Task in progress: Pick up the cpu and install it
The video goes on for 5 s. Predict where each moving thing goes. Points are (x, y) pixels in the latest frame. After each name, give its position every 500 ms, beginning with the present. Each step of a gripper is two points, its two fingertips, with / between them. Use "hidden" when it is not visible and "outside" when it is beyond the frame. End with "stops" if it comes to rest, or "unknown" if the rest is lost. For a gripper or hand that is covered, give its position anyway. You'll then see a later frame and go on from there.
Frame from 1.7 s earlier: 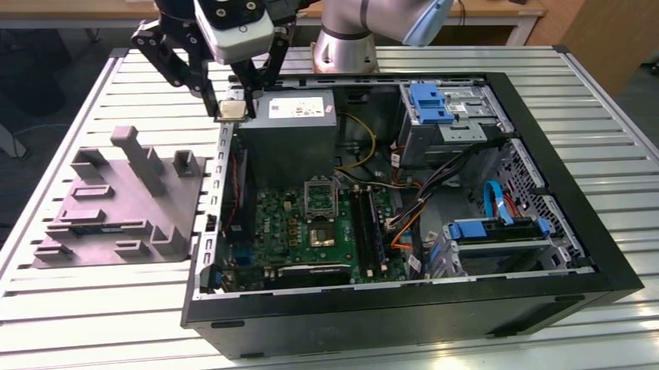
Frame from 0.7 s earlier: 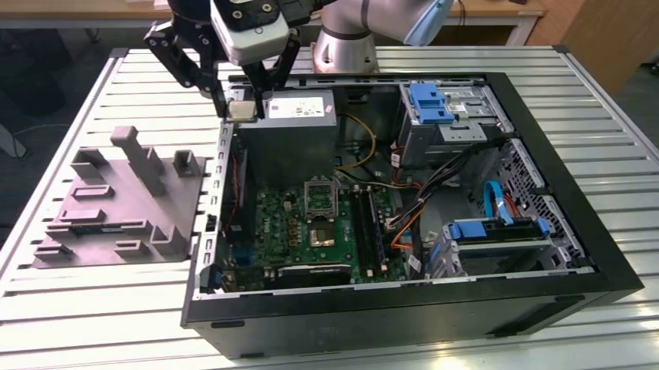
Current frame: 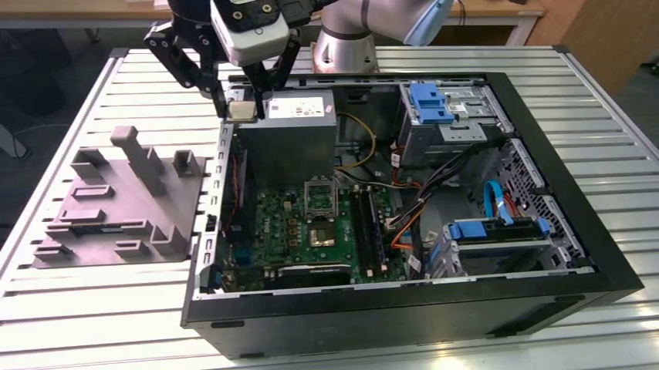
square silver CPU chip: (242, 111) (243, 111) (247, 112) (256, 115) (266, 118) (275, 121) (284, 124) (290, 130) (295, 136) (301, 142) (305, 147)
gripper: (262, 118)/(229, 118) (262, 118)/(229, 118) (270, 118)/(237, 118) (275, 120)/(242, 120) (277, 126)/(243, 126) (293, 128)/(259, 128) (303, 130)/(270, 130) (304, 137)/(271, 137) (312, 142)/(280, 142) (321, 147)/(289, 147) (326, 152)/(295, 152)

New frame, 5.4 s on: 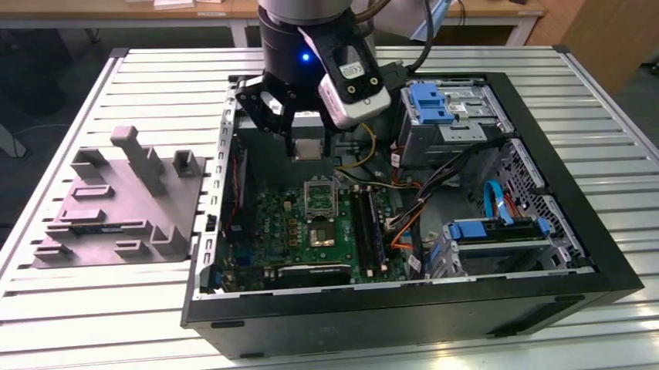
square silver CPU chip: (308, 150) (308, 151) (308, 151) (308, 152) (311, 156) (314, 161) (317, 166) (317, 172) (317, 177) (318, 181) (319, 185)
gripper: (327, 154)/(296, 155) (327, 155)/(296, 156) (327, 155)/(296, 156) (327, 156)/(296, 157) (328, 161)/(297, 162) (335, 165)/(305, 166) (335, 171)/(305, 172) (335, 176)/(306, 177) (335, 181)/(306, 182) (335, 185)/(306, 186) (334, 190)/(307, 191)

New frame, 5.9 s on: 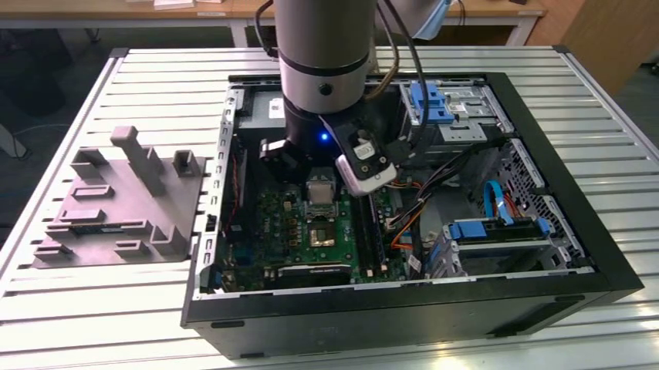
square silver CPU chip: (320, 192) (321, 193) (322, 195) (322, 196) (322, 200) (322, 205) (321, 210) (321, 213) (321, 216) stops
gripper: (337, 197)/(310, 198) (339, 199)/(312, 200) (339, 199)/(312, 200) (339, 200)/(312, 201) (338, 204)/(312, 205) (339, 207)/(312, 209) (339, 212)/(313, 213) (338, 216)/(313, 217) stops

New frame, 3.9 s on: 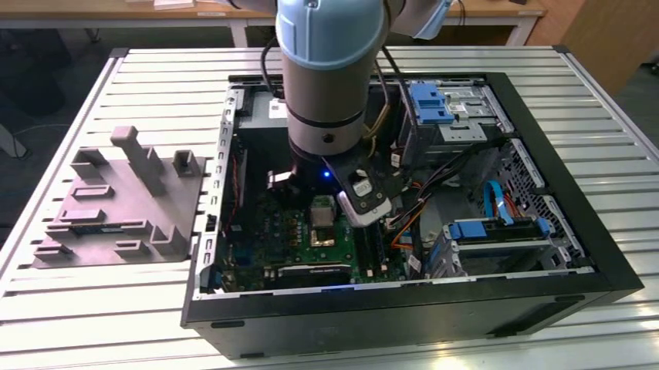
square silver CPU chip: (321, 216) (321, 218) (321, 219) (321, 221) (322, 223) (322, 226) (322, 228) stops
gripper: (338, 219)/(313, 220) (338, 221)/(313, 222) (338, 221)/(313, 222) (338, 222)/(313, 223) (338, 224)/(313, 226) (338, 227)/(314, 229) (338, 230)/(314, 231) stops

